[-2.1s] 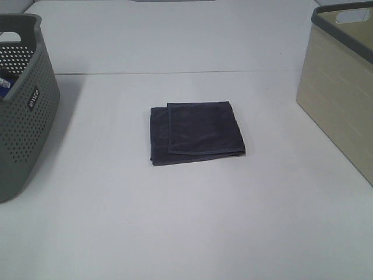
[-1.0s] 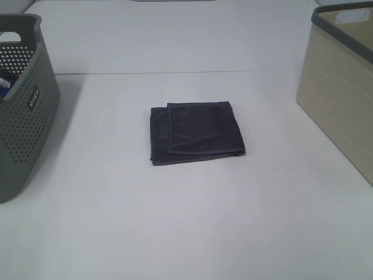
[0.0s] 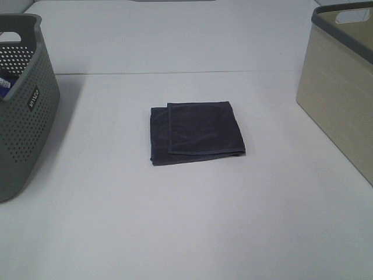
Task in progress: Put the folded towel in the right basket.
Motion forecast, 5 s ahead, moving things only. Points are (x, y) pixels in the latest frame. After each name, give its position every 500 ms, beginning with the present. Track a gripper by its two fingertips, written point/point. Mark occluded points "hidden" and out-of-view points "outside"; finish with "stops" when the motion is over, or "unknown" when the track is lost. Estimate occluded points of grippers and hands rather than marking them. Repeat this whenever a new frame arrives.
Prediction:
dark folded towel: (196, 133) (196, 133) (196, 133) (196, 133) (196, 133) (196, 133) (196, 133) (196, 133) (188, 132) (173, 130) (157, 128)
black robot gripper: outside outside outside outside outside (235, 71)/(287, 85) (231, 88)/(280, 98) (226, 115)/(269, 117) (216, 129)/(250, 127) (202, 132)/(224, 130) (188, 134)/(198, 133)

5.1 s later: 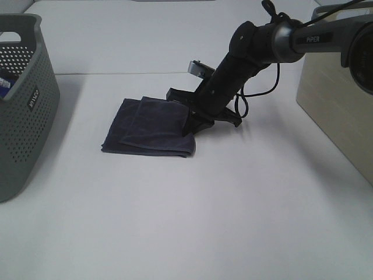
dark folded towel: (153, 127) (189, 83) (224, 39) (352, 10) hidden hidden hidden hidden hidden hidden hidden

